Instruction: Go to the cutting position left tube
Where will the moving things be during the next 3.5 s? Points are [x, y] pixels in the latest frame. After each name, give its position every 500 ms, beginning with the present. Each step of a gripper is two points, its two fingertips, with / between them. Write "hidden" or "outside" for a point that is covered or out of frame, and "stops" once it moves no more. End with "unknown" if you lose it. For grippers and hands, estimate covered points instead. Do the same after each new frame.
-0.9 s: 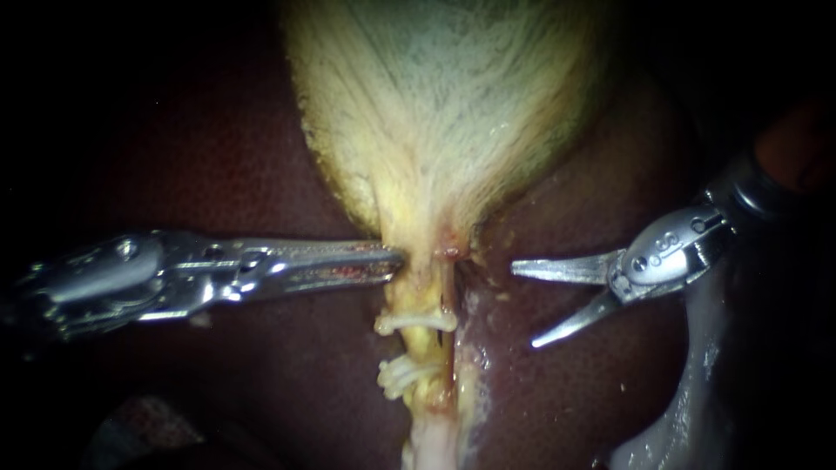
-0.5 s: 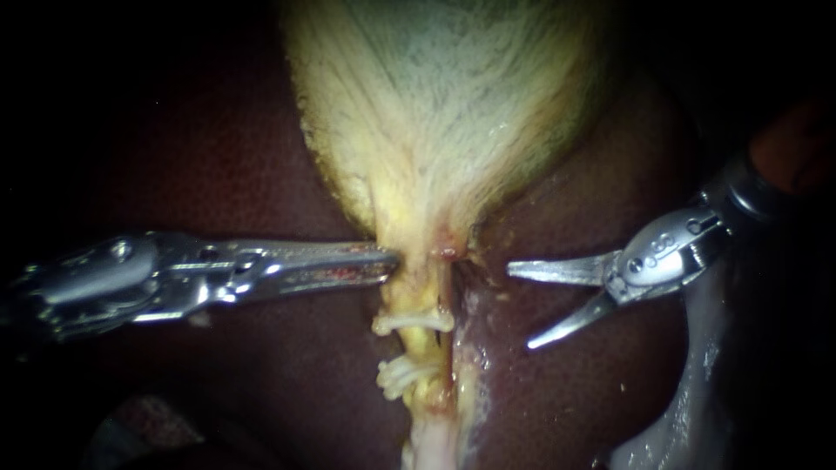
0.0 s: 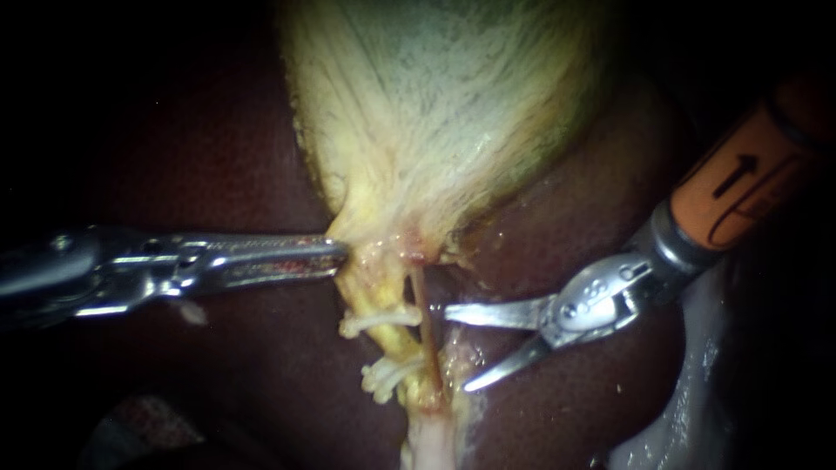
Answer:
yellowish duct with white clips: [395, 342] [383, 345] stops
left gripper: [349, 248]/[344, 265] [327, 252]/[321, 269] [328, 256]/[323, 273] [331, 260]/[325, 277] [336, 261]/[330, 278] [339, 259]/[334, 276] [342, 257]/[337, 274] [344, 253]/[338, 270]
right gripper: [444, 312]/[464, 388] [393, 336]/[404, 409] [388, 331]/[395, 399] [378, 333]/[382, 398] [358, 338]/[362, 401] [343, 342]/[352, 404] [334, 345]/[348, 406] [328, 347]/[349, 407]

